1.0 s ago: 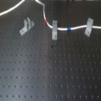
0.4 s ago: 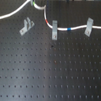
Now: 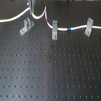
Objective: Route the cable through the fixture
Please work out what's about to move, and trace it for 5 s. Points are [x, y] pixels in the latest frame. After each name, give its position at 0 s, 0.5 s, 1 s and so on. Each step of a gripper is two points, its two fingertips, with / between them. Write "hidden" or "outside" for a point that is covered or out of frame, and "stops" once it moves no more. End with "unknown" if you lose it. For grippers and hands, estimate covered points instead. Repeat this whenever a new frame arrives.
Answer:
white cable: [47, 20] [47, 20] [47, 19] [46, 19] [46, 19] [46, 18] [46, 18] [46, 18] [46, 19] [45, 20] [43, 21]
robot gripper: [31, 15]/[33, 14] [30, 16]/[33, 16] [29, 16]/[31, 16] [26, 16]/[27, 16] [26, 15]/[28, 16] [29, 16]/[30, 16] [31, 16]/[33, 17] [30, 15]/[31, 16] [30, 16]/[31, 17] [30, 18]/[31, 19] [29, 16]/[31, 17]

